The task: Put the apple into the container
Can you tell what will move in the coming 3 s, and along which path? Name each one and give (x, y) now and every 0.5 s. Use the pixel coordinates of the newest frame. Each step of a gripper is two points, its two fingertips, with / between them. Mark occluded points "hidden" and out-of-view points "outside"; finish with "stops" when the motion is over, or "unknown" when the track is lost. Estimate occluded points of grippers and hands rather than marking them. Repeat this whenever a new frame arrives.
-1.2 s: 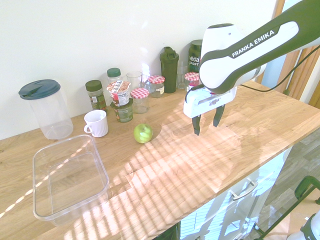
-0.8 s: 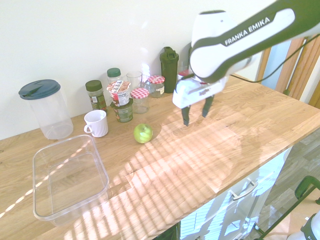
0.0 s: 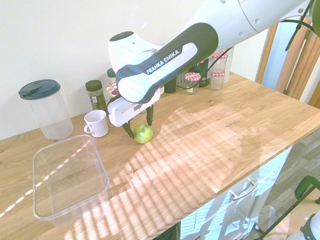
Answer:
green apple: (143, 134) (143, 134) (142, 132) (106, 146) (67, 170) (72, 174) (72, 174)
robot gripper: (133, 139)/(150, 126) (136, 144)/(151, 132) (135, 142)/(150, 130) (99, 158)/(117, 145) (61, 184)/(81, 166) (66, 184)/(87, 164) (82, 127)/(107, 116)

